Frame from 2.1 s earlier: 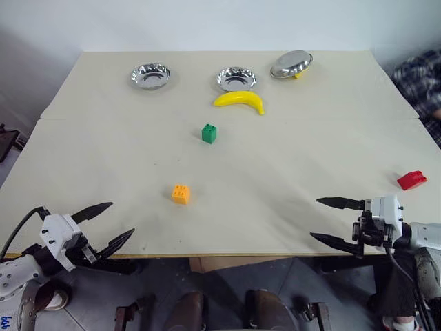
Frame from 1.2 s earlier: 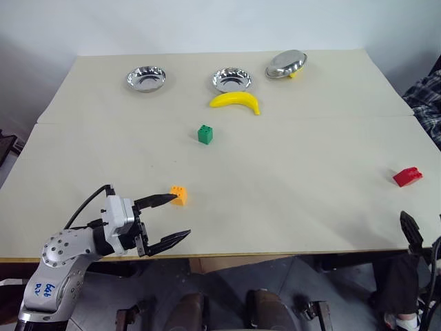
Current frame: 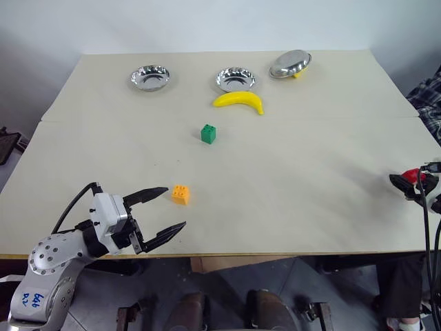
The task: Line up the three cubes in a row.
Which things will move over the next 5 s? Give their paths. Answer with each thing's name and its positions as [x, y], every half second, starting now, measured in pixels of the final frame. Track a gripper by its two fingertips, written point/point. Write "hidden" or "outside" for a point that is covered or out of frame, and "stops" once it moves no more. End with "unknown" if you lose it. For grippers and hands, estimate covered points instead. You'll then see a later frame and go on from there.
red toy block: [413, 177] [369, 182] [324, 189] [313, 201] [313, 200] [315, 201] [316, 202] stops
left gripper: [169, 188]/[187, 221] [164, 193]/[180, 227] [162, 199]/[176, 233] [175, 201]/[184, 241] [172, 201]/[182, 238] [151, 199]/[167, 229] [136, 193]/[156, 218] [105, 207]/[130, 221] [173, 133]/[194, 148] [198, 128]/[219, 138] [204, 128]/[217, 134]
right gripper: [420, 172]/[389, 174] [372, 174]/[355, 185] [324, 180]/[316, 198] [308, 190]/[307, 211] [307, 183]/[311, 213] [323, 173]/[324, 207] [324, 174]/[318, 207] [371, 195]/[354, 226] [358, 185]/[336, 212] [366, 187]/[338, 209] [362, 192]/[333, 212]

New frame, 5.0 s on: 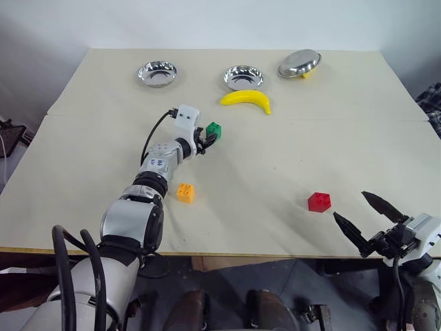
green toy block: [214, 132] [225, 145] [239, 163] [256, 180] [274, 197] [278, 199] [274, 198] stops
left gripper: [204, 128]/[217, 134] [218, 140]/[224, 151] [234, 154]/[235, 169] [252, 171]/[253, 186] [269, 188]/[271, 202] [271, 186]/[272, 202] [232, 165]/[233, 191] [133, 169]/[148, 196] [119, 204]/[144, 223] [172, 181]/[197, 192] [181, 189]/[196, 196]
right gripper: [362, 192]/[333, 212] [368, 195]/[340, 217] [373, 199]/[347, 224] [374, 205]/[350, 231] [375, 211]/[352, 239] [372, 212]/[351, 240] [362, 207]/[343, 235] [344, 197]/[333, 226] [340, 196]/[331, 229] [340, 202]/[331, 234] [344, 202]/[333, 234]

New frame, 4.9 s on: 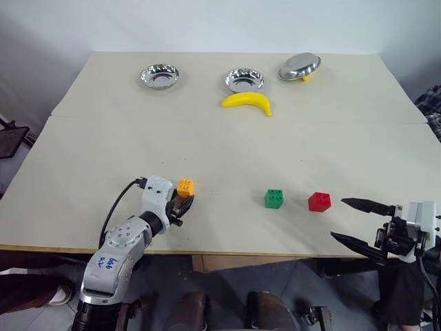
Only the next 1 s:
orange toy block: [185, 188] [202, 189] [226, 195]
left gripper: [177, 190]/[194, 195] [195, 185]/[203, 200] [221, 189]/[224, 204]
right gripper: [340, 200]/[330, 232] [356, 211]/[344, 242] [376, 222]/[359, 253]

